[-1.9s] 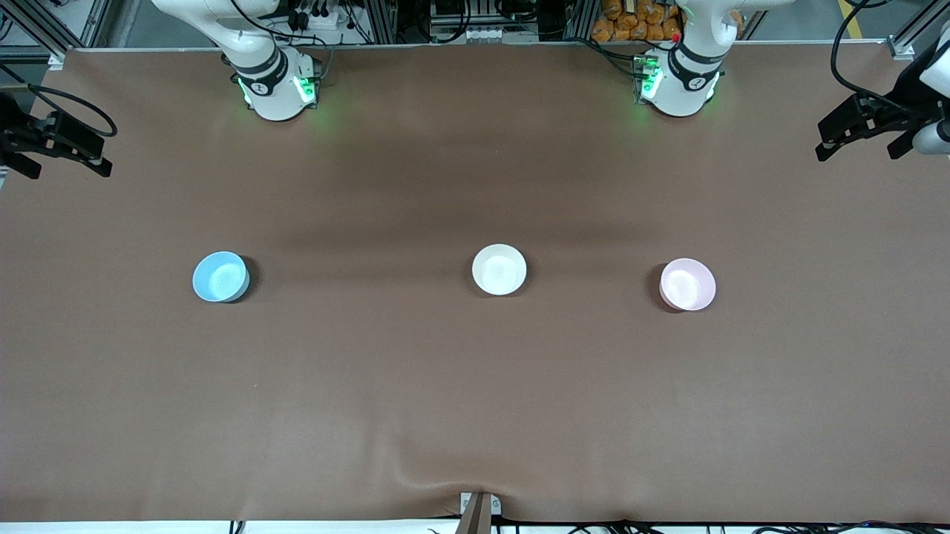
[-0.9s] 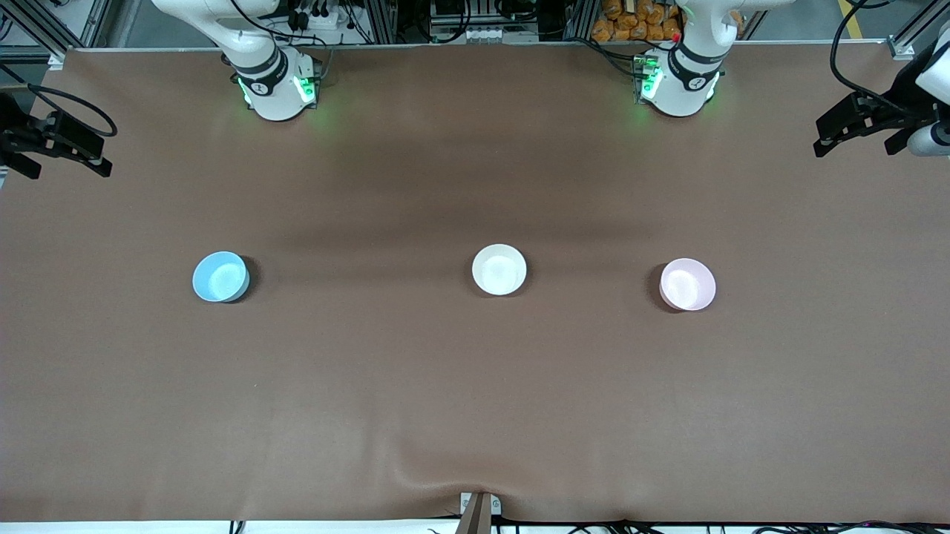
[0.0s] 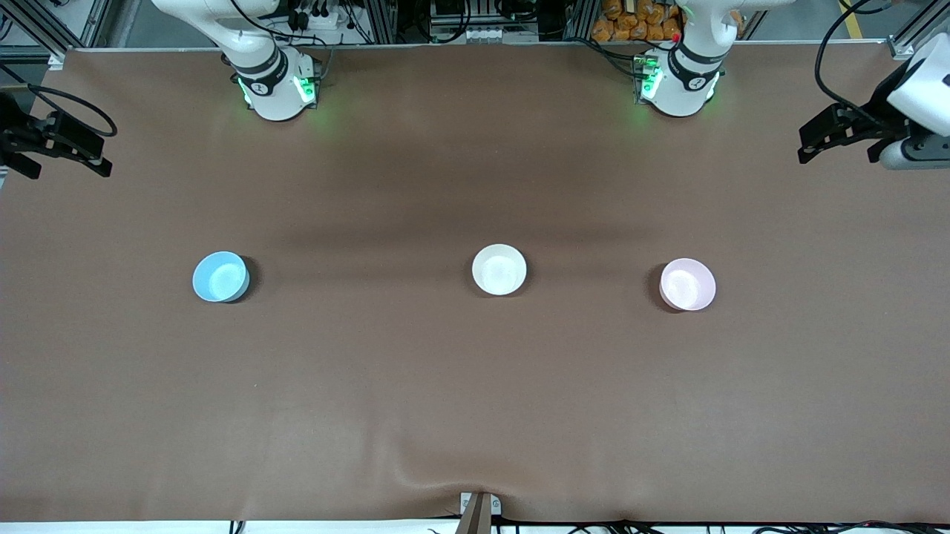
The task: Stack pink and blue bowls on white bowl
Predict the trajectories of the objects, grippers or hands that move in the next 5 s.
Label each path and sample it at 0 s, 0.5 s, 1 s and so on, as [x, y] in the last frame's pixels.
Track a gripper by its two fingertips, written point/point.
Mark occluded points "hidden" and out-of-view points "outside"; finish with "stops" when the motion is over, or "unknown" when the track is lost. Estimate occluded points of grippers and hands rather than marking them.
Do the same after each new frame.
pink bowl: [687, 285] [687, 285] [687, 285] [687, 285] [683, 288] [639, 282] [549, 255] [508, 252] [499, 261] [498, 267] [499, 268]
robot's left gripper: [803, 159]/[867, 157] [767, 227]/[821, 225] [725, 275]/[765, 273] [711, 290]/[739, 287] [713, 291]/[720, 290] [665, 285]/[666, 285] [569, 251]/[570, 251] [531, 251]/[532, 251] [521, 261]/[523, 261] [521, 269]/[529, 268] [546, 275]/[584, 271]

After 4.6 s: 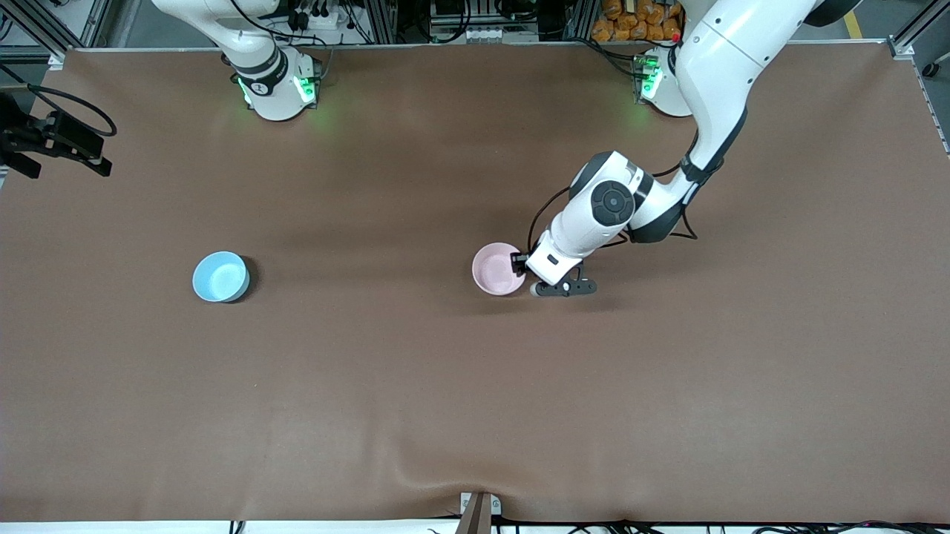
blue bowl: [221, 277] [221, 277] [221, 277] [221, 277] [221, 277] [221, 277] [221, 277] [223, 277] [259, 281] [324, 291] [423, 272]
robot's left gripper: [519, 273]/[534, 272] [577, 270]/[621, 264] [719, 210]/[777, 198] [797, 189]/[861, 180] [839, 172]/[905, 166] [836, 165]/[903, 160] stops
robot's right gripper: [41, 172]/[106, 170] [46, 178]/[110, 177] [56, 216]/[112, 218] [80, 248]/[128, 247] [134, 265]/[175, 263] [161, 277]/[192, 275] [184, 280]/[201, 279] [196, 279]/[197, 279] [215, 276]/[215, 276] [296, 287]/[296, 288] [400, 264]/[401, 264]

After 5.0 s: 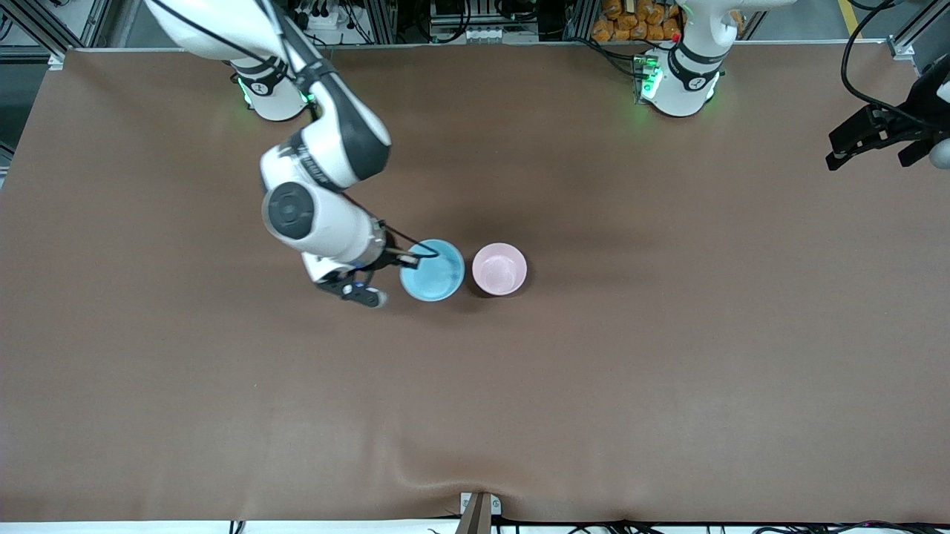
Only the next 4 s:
blue bowl: [432, 270] [476, 260] [485, 263] [493, 266] stops
robot's right gripper: [406, 262]/[407, 262] [453, 249]/[453, 249] [469, 255]/[470, 255] [473, 258]/[474, 258] [473, 256]/[476, 257] [454, 262]/[484, 274] [375, 316]/[416, 335] [257, 330]/[302, 351] [132, 283]/[190, 290]

